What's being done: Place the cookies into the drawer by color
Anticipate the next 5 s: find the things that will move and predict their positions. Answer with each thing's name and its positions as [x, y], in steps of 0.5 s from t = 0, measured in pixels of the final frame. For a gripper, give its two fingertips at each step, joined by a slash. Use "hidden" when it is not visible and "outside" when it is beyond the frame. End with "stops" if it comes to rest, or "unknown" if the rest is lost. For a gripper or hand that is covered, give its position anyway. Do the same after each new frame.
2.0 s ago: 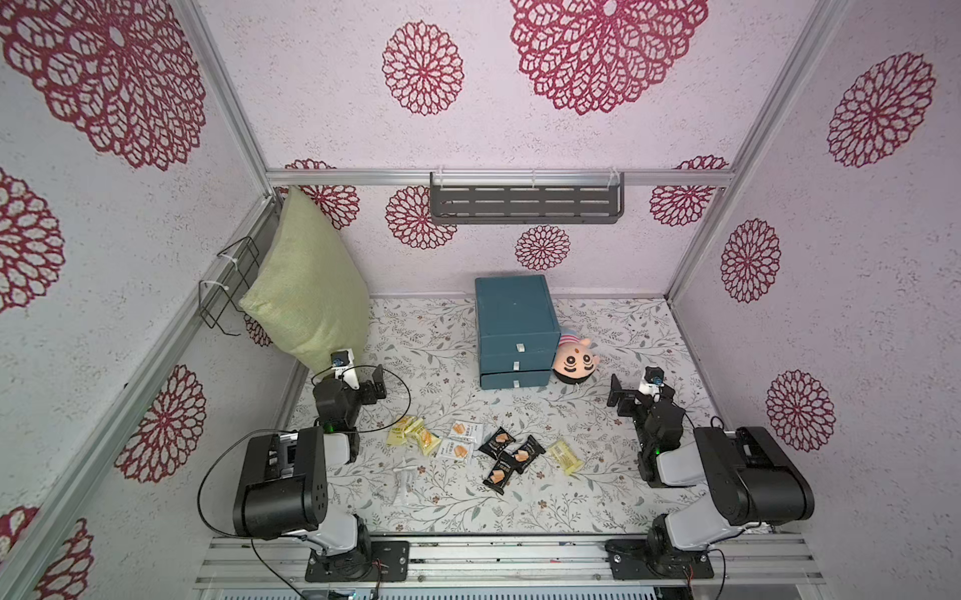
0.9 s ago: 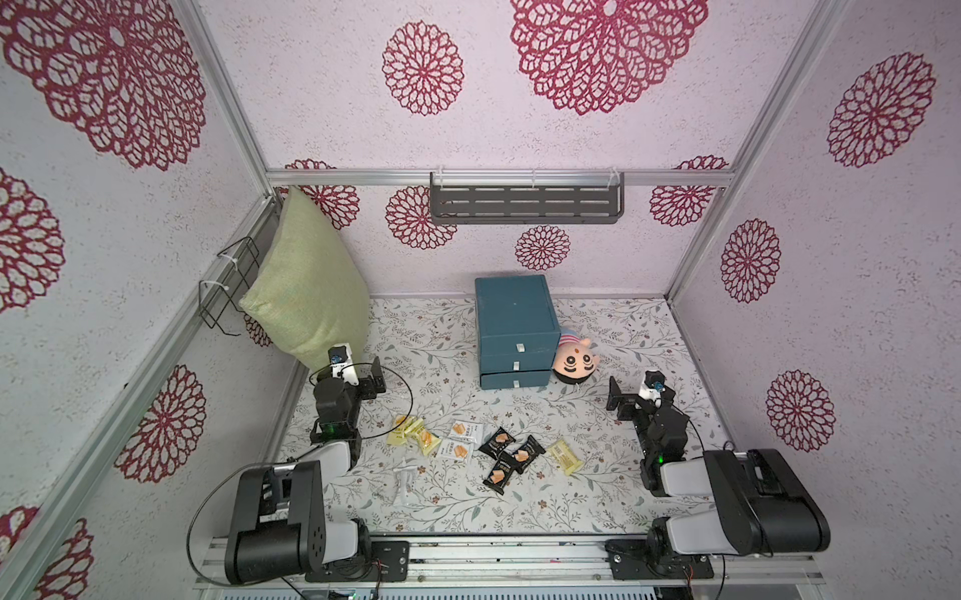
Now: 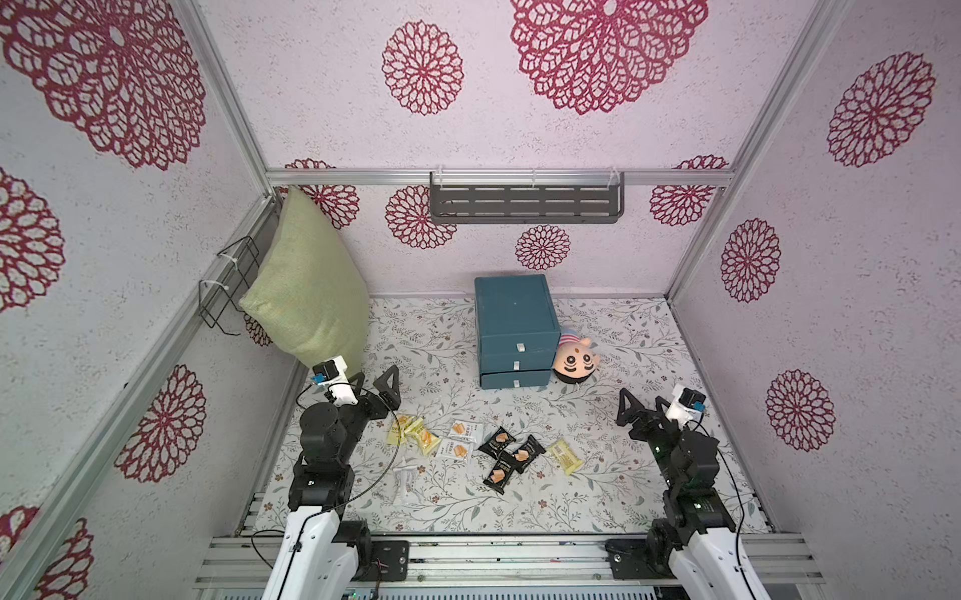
teal drawer: [518, 343] [518, 343] [518, 343] [518, 343] [518, 343] [518, 343] [518, 343] [518, 343] [518, 347] [520, 357] [522, 366]
robot's left gripper: [363, 375]/[396, 368] [376, 393]/[398, 374] [418, 367]/[443, 353] [453, 346]/[480, 333] [468, 318]/[495, 305] [473, 327]/[493, 318] stops
robot's right gripper: [621, 391]/[655, 399] [605, 400]/[634, 408] [553, 398]/[576, 398] [527, 379]/[545, 382] [521, 346]/[532, 351] [517, 342]/[526, 348] [516, 345]/[522, 349] [518, 346]/[519, 346] [519, 352]/[520, 353] [519, 382]/[521, 383] [525, 397]/[526, 398]

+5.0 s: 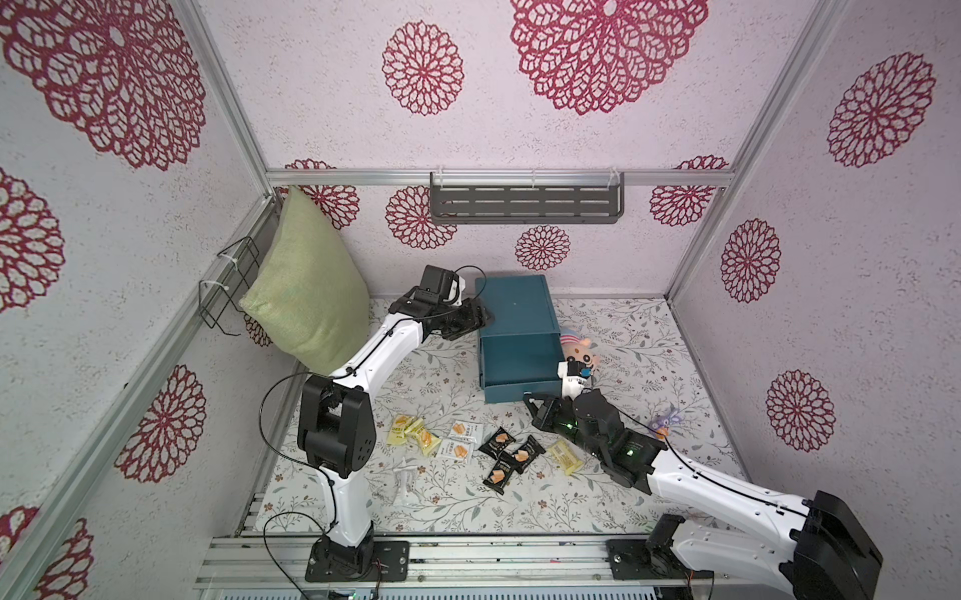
robot's left gripper: [474, 327]/[494, 318] [468, 329]/[497, 316] [429, 338]/[462, 326] [412, 418]/[440, 402] [419, 435]/[446, 419] stops
robot's right gripper: [525, 397]/[526, 398] [521, 399]/[533, 401] [529, 411]/[558, 407] [543, 456]/[570, 452] [521, 485]/[543, 475] [494, 483]/[520, 467] [483, 495]/[512, 483] [475, 480]/[507, 467] [468, 466]/[504, 453] [476, 451]/[508, 448] [490, 456]/[508, 453]

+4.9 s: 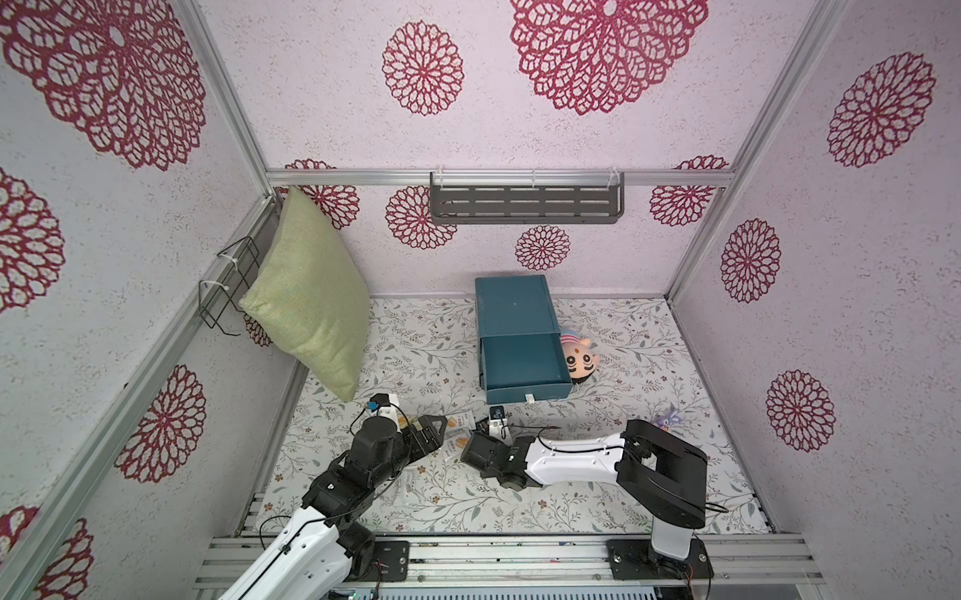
black cookie packet: hidden hidden hidden [510, 374] [533, 360] [535, 367] stops
robot's left gripper: [418, 435]/[446, 420] [415, 437]/[444, 421] [413, 438]/[442, 423] [415, 439]/[445, 423] [419, 438]/[449, 423] [428, 432]/[457, 417] [451, 418]/[482, 411] [480, 414]/[501, 408] [461, 425]/[483, 418] [459, 415]/[491, 414] [468, 421]/[499, 427]
robot's right gripper: [488, 453]/[507, 451] [492, 462]/[508, 457] [472, 430]/[487, 424] [504, 369]/[519, 366] [529, 350]/[546, 349] [529, 349]/[561, 347] [564, 376]/[602, 375] [572, 391]/[610, 391] stops

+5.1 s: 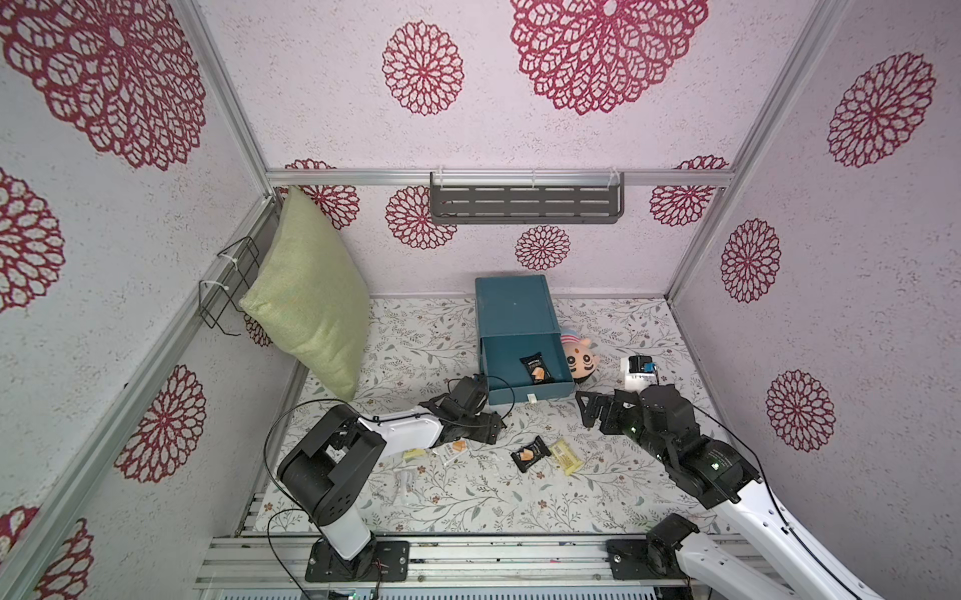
black cookie packet: [488, 427] hidden hidden [475, 419] [474, 409] [488, 411] stops
robot's left gripper: [470, 422]/[500, 429] [476, 426]/[493, 430] [475, 433]/[484, 435] [465, 423]/[475, 424] [462, 393]/[474, 395] [485, 362]/[498, 364] [443, 401]/[478, 401] [449, 422]/[475, 412] [463, 417]/[477, 407] [475, 409]/[482, 402] [477, 407]/[479, 405]
robot's right gripper: [577, 394]/[615, 396] [577, 394]/[615, 396] [577, 395]/[615, 397] [570, 419]/[605, 420] [559, 441]/[587, 439] [555, 445]/[582, 444] [554, 450]/[579, 449] [530, 465]/[556, 450] [536, 456]/[563, 441] stops

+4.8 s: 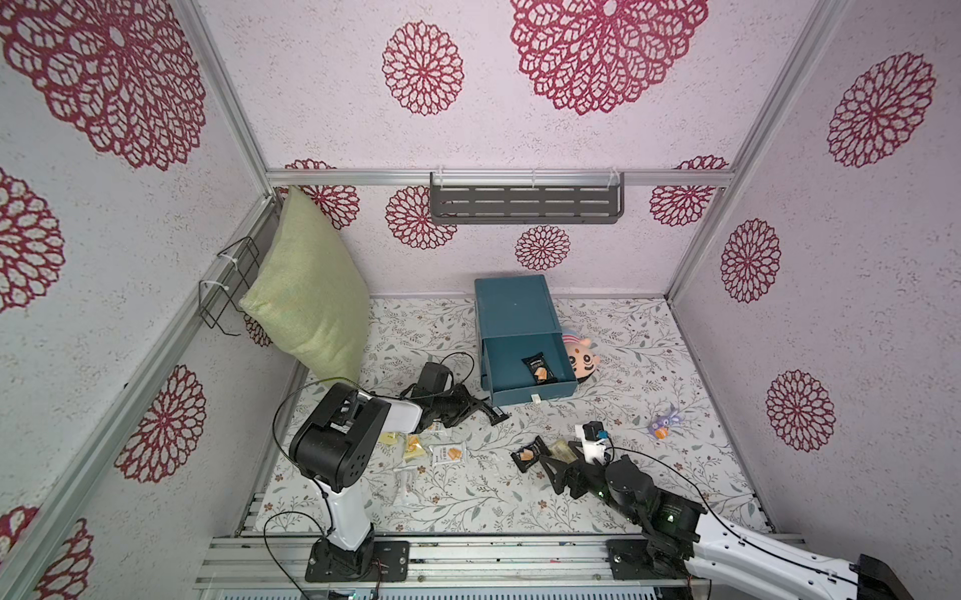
black cookie packet: [491, 411] [483, 409] [458, 396] [485, 372] [507, 356] [510, 374] stops
black cookie packet: [530, 453] [530, 453] [530, 453] [530, 453] [530, 453] [530, 453] [530, 453] [530, 453] [517, 460] [502, 467] [500, 468]
robot's left gripper: [478, 406]/[480, 404] [470, 403]/[472, 402] [445, 389]/[447, 388] [464, 356]/[465, 355] [501, 343]/[502, 343] [486, 349]/[510, 341] [419, 397]/[450, 382] [408, 413]/[437, 394] stops
robot's right gripper: [540, 460]/[568, 445] [541, 459]/[569, 445] [540, 461]/[569, 446] [539, 462]/[568, 447] [537, 460]/[566, 446] [537, 460]/[567, 445] [533, 459]/[563, 444] [522, 462]/[554, 445] [507, 471]/[537, 449] [488, 478]/[516, 451] [517, 486]/[545, 463]

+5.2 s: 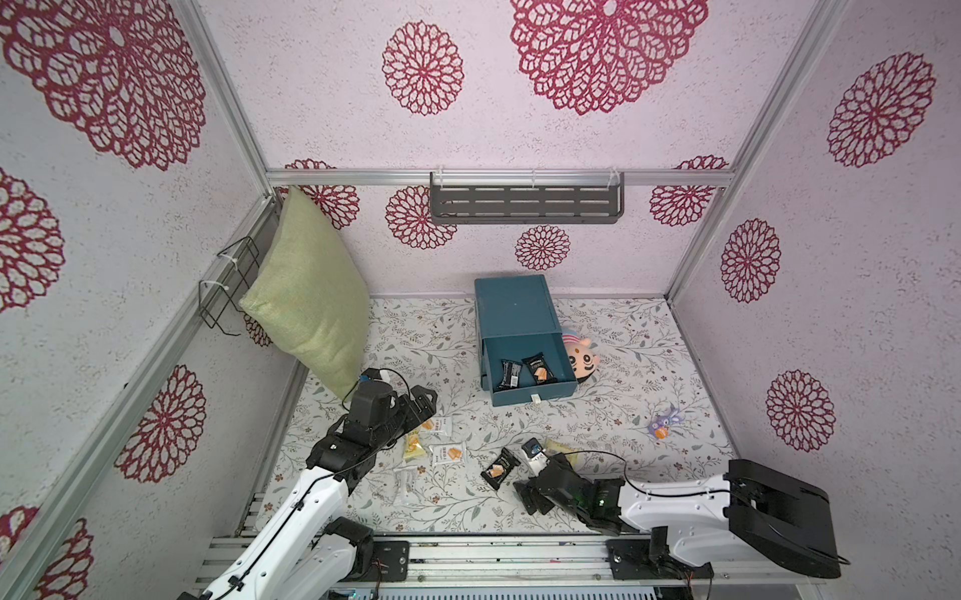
black cookie packet: [500, 468] [494, 465] [485, 454] [484, 460] [481, 461] [477, 455] [485, 484] [493, 504] stops
robot's right gripper: [515, 486]/[544, 463] [486, 479]/[515, 453] [482, 471]/[505, 451] [489, 478]/[502, 464] [490, 475]/[501, 463] [485, 466]/[496, 454] [489, 417]/[501, 407] [489, 471]/[509, 440] [494, 521]/[507, 481] [490, 522]/[499, 483] [488, 513]/[493, 490]

